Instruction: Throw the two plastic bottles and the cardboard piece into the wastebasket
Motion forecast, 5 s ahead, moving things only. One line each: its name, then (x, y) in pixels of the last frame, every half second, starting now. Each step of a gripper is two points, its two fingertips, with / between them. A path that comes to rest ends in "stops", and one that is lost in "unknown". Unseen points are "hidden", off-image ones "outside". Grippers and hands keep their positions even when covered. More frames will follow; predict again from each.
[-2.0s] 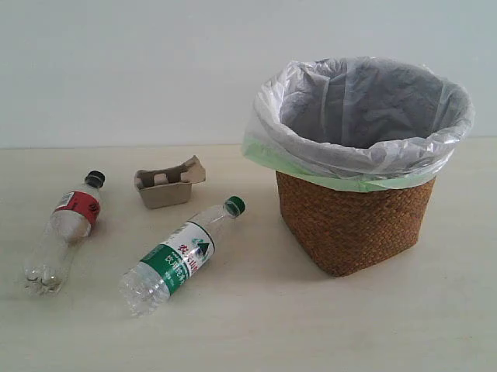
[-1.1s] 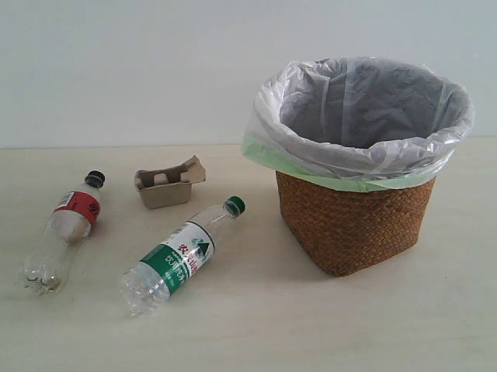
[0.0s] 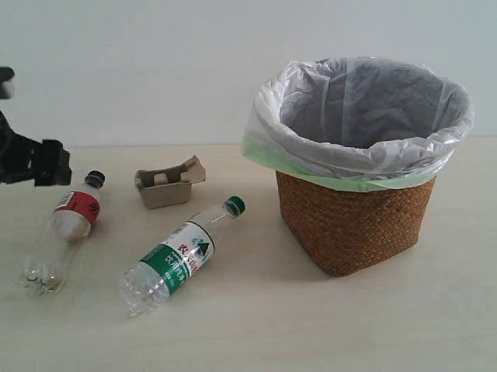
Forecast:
clear bottle with red label: (65, 233) (66, 233) (65, 228) hidden hidden (175, 67) (288, 40) (346, 153) (353, 159) stops
robot's left gripper: (2, 178)/(66, 181) (38, 233)/(90, 239) (51, 241)/(84, 245) (14, 150)/(53, 156) outside (26, 115)/(65, 123) outside (254, 4)/(318, 17) (162, 97)/(211, 121) (155, 190)/(196, 220) (164, 234)/(201, 263)

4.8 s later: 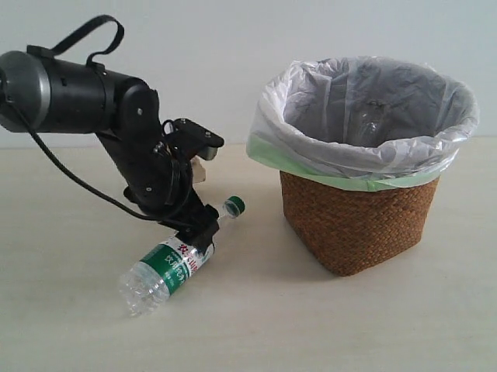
clear bottle with green label: (180, 257) (177, 254) (112, 191) (73, 153) hidden (181, 133) (336, 146) stops
brown cardboard piece: (169, 184) hidden hidden (169, 184) (169, 184) (169, 184) (169, 184) (169, 184) (169, 184) (169, 184) (184, 156)
robot's left gripper: (166, 216)/(205, 245) (167, 249)/(198, 275) (144, 237)/(164, 265) outside outside (223, 7)/(270, 7) outside (122, 33)/(184, 45) (136, 127)/(174, 156) (160, 171)/(176, 207) (156, 189)/(165, 203)

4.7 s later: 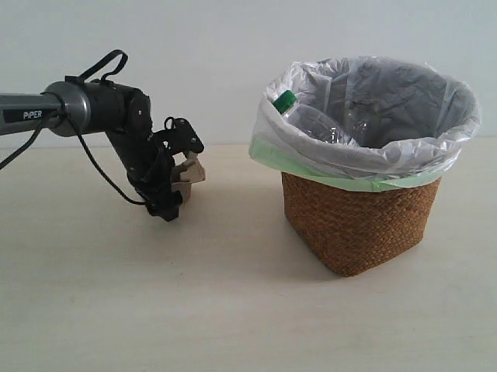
brown cardboard piece: (169, 184) (194, 136) (220, 88) (245, 40) hidden hidden hidden hidden hidden hidden hidden
robot's left gripper: (156, 184)/(173, 218) (103, 144)/(119, 154) outside (254, 48)/(272, 41) (307, 5)/outside outside (286, 14)/(290, 14) outside outside stops

